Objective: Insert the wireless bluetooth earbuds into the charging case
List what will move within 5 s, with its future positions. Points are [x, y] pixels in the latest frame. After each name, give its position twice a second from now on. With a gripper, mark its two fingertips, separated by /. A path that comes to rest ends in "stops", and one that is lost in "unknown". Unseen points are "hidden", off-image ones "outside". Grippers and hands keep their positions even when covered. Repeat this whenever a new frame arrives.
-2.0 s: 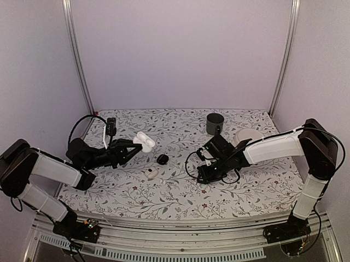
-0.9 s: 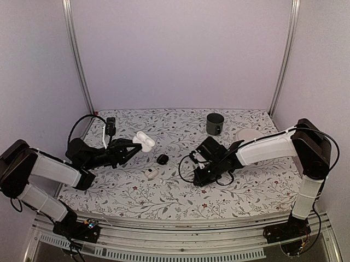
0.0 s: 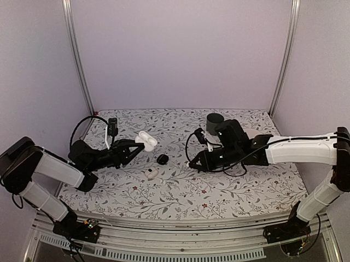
white charging case: [146, 141] [152, 147] [154, 145] [155, 142] [153, 137] [151, 133] [150, 130] [149, 128] [150, 124] stops
white earbud: [188, 165] [173, 144] [166, 142] [161, 143] [157, 139] [154, 134] [152, 132] [152, 131] [154, 126] [155, 122] [156, 124]
robot's left gripper: [144, 143]/[144, 146] [150, 149]/[150, 152] [153, 147]/[153, 150] [154, 144]/[153, 147] [153, 140]/[152, 143] [151, 135]/[150, 138] [150, 132]/[149, 135] [150, 130]/[149, 133] [149, 128]/[149, 131] [149, 122]/[149, 125] [150, 125]/[149, 129]
robot's right gripper: [190, 165]/[192, 165] [176, 145]/[177, 144] [164, 144]/[166, 144] [161, 145]/[163, 144] [158, 141]/[161, 140] [154, 134]/[158, 133] [152, 133]/[159, 131] [153, 134]/[160, 132] [152, 133]/[161, 130] [158, 146]/[168, 142] [171, 130]/[178, 127]

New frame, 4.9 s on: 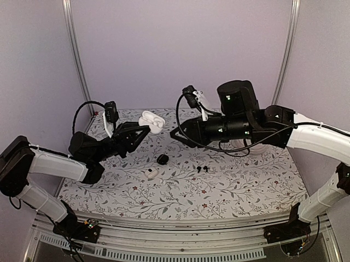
white charging case: [151, 122] [152, 124] [153, 126] [154, 126] [154, 125] [153, 124] [153, 121] [153, 120] [155, 125] [158, 134] [161, 141]
white earbud: [156, 124] [157, 126] [158, 127] [160, 128] [159, 127] [158, 126] [158, 123] [158, 122] [159, 127] [163, 136] [166, 144]
robot's left gripper: [150, 124]/[149, 128] [151, 127]/[150, 131] [152, 128]/[151, 132] [153, 129]/[152, 132] [153, 128]/[152, 131] [152, 126]/[151, 130] [152, 125]/[151, 128] [152, 122]/[151, 125] [150, 126]/[148, 129] [154, 137]/[151, 140] [159, 142]/[156, 145]
robot's right gripper: [171, 135]/[179, 132] [166, 125]/[170, 126] [167, 119]/[171, 120] [167, 123]/[171, 124] [166, 128]/[169, 128] [164, 128]/[166, 128] [163, 128]/[165, 128] [159, 142]/[164, 141] [178, 139]/[187, 135] [164, 134]/[173, 130] [160, 135]/[165, 133]

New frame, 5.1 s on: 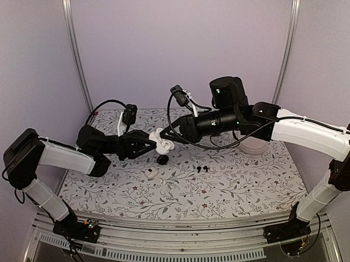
white charging case: [161, 141] [163, 141] [167, 142] [176, 139] [189, 137] [186, 139] [187, 141] [187, 141] [187, 140] [181, 143] [175, 139]
white earbud: [166, 144] [169, 145] [173, 145] hidden hidden hidden hidden hidden hidden [186, 145] [181, 139]
robot's left gripper: [160, 143]/[156, 145] [161, 143]/[158, 145] [163, 143]/[158, 147] [160, 132]/[150, 150] [134, 104]/[136, 119] [166, 132]/[169, 142] [176, 139]/[178, 146] [179, 138]/[179, 142] [181, 142]/[181, 143] [176, 147]/[176, 149] [170, 143]/[169, 147]
robot's right gripper: [161, 135]/[165, 133] [164, 134]/[165, 134] [167, 136]/[168, 135] [175, 131]/[176, 131] [190, 129]/[190, 129] [185, 131]/[186, 130] [185, 131]/[186, 130] [184, 131]/[185, 130] [184, 131]/[185, 130] [179, 135]/[183, 129] [174, 129]/[181, 121]

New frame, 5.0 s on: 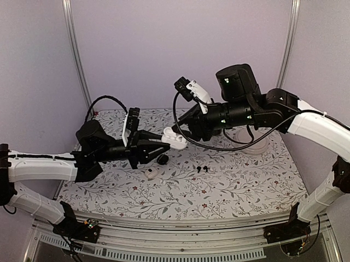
white charging case: [174, 139] [169, 132] [167, 128] [167, 128] [168, 128] [167, 128] [167, 127] stops
white earbud: [180, 139] [175, 132] [173, 128] [173, 128] [174, 129] [173, 128] [173, 128] [172, 126] stops
robot's left gripper: [169, 142]/[169, 146] [165, 137]/[166, 142] [162, 131]/[164, 137] [162, 131]/[164, 137] [163, 132]/[164, 138] [162, 131]/[163, 136] [161, 131]/[163, 136] [161, 129]/[162, 134] stops
robot's right gripper: [173, 128]/[181, 120] [176, 119]/[184, 112] [182, 125]/[186, 123] [178, 124]/[181, 123] [178, 124]/[181, 123] [175, 129]/[179, 128] [176, 129]/[181, 127] [177, 124]/[181, 122] [175, 123]/[178, 122] [174, 125]/[176, 125] [177, 129]/[184, 127]

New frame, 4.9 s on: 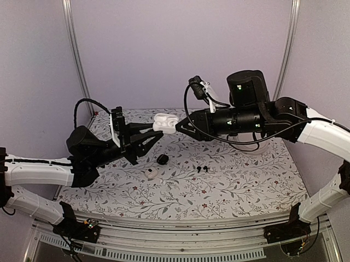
white charging case: [166, 123] [165, 136] [166, 141] [167, 146] [169, 147] [170, 146] [169, 148] [168, 148] [169, 149] [170, 150] [171, 152]
white earbud: [172, 123] [171, 137] [172, 143] [173, 148] [174, 149] [175, 148] [173, 150] [173, 152] [173, 153] [174, 154] [175, 156]
robot's left gripper: [160, 127]/[162, 132] [158, 138]/[158, 144] [160, 146]/[159, 152] [162, 146]/[160, 152] [164, 147]/[162, 153] [164, 146]/[163, 152] [164, 148]/[162, 154] [164, 149]/[162, 155] [167, 141]/[162, 156] [168, 143]/[164, 159] [170, 142]/[165, 160]
robot's right gripper: [176, 128]/[182, 125] [185, 134]/[190, 129] [186, 132]/[189, 127] [180, 147]/[182, 142] [177, 147]/[180, 142] [176, 148]/[181, 141] [173, 152]/[177, 145] [174, 151]/[176, 147] [174, 148]/[176, 145] [176, 150]/[178, 146] [177, 154]/[178, 150]

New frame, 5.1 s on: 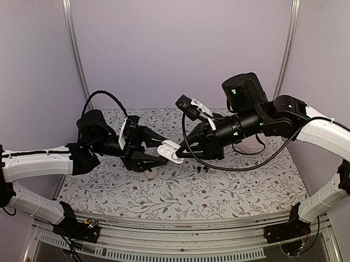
white charging case: [171, 152] [170, 155] [169, 158] [169, 161] [168, 160] [168, 161] [168, 163] [169, 163] [171, 153] [170, 147] [170, 143]
white earbud: [176, 156] [174, 159] [173, 163] [173, 165] [172, 164] [172, 165] [173, 167] [174, 166] [175, 154] [176, 147] [176, 143]
robot's left gripper: [170, 143]/[165, 161] [167, 149]/[162, 165] [167, 153]/[163, 168] [169, 159]/[165, 171] [169, 157]/[165, 172] [169, 157]/[165, 172] [169, 160]/[166, 169] [167, 164]/[165, 171] [170, 152]/[169, 158] [169, 147]/[169, 153] [168, 144]/[168, 149]
robot's right gripper: [177, 154]/[178, 150] [177, 158]/[178, 154] [176, 160]/[177, 156] [175, 163]/[176, 158] [175, 161]/[175, 157] [177, 159]/[177, 156] [177, 161]/[177, 157] [177, 161]/[178, 154] [175, 154]/[180, 146] [177, 149]/[186, 137] [185, 139]/[188, 136]

